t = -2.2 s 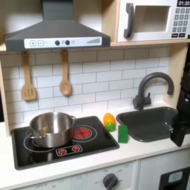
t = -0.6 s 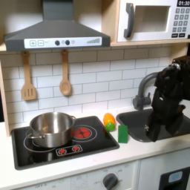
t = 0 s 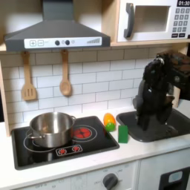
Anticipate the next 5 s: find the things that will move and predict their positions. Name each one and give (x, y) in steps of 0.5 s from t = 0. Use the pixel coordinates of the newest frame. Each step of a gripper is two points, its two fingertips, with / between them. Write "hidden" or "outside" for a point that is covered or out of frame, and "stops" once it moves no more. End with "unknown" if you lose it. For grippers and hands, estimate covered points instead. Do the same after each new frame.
gripper: (143, 127)/(158, 121) (135, 119)/(150, 113) (119, 112)/(133, 106) (105, 112)/(119, 107) (93, 115)/(107, 110) (84, 115)/(98, 109) (79, 111)/(93, 103) (73, 111)/(86, 103) stops

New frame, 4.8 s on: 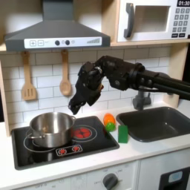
gripper: (73, 111)/(86, 103) (73, 111)/(86, 103) (73, 111)/(86, 103) (72, 111)/(85, 103) (64, 108)/(76, 99) (59, 104)/(71, 96) (55, 99)/(67, 91) (59, 94)/(71, 85) (58, 92)/(70, 83) (54, 88)/(67, 80) (51, 83)/(65, 77)

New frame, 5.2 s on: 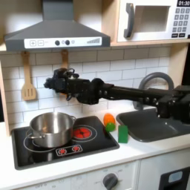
gripper: (48, 82)/(63, 77) (44, 78)/(59, 76) (48, 82)/(64, 80) (51, 84)/(66, 80) (56, 83)/(70, 78) (58, 83)/(72, 78) (56, 76)/(70, 71) (53, 76)/(67, 72) (53, 75)/(67, 71) (57, 73)/(64, 71) (61, 72)/(65, 71)

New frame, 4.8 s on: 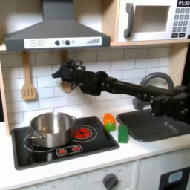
wooden spoon: (66, 73) (66, 73) (66, 73) (67, 74) (67, 74) (67, 74) (66, 74) (67, 74) (67, 74) (67, 76) (60, 89)
gripper: (61, 72)/(65, 71) (61, 72)/(64, 71) (61, 72)/(65, 71) (60, 74)/(64, 73) (61, 74)/(65, 72) (60, 72)/(64, 71) (59, 71)/(63, 70) (60, 71)/(63, 70) (61, 71)/(65, 70) (62, 65)/(65, 63) (62, 67)/(65, 66)

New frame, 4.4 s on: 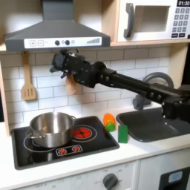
wooden spoon: (69, 73) (62, 86) (54, 99) (48, 109) (41, 118) (34, 127) (33, 129) stops
gripper: (62, 65)/(65, 64) (62, 66)/(65, 65) (63, 73)/(64, 73) (61, 80)/(61, 80) (60, 81)/(60, 81) (54, 82)/(55, 81) (48, 86)/(58, 82) (46, 88)/(59, 82) stops

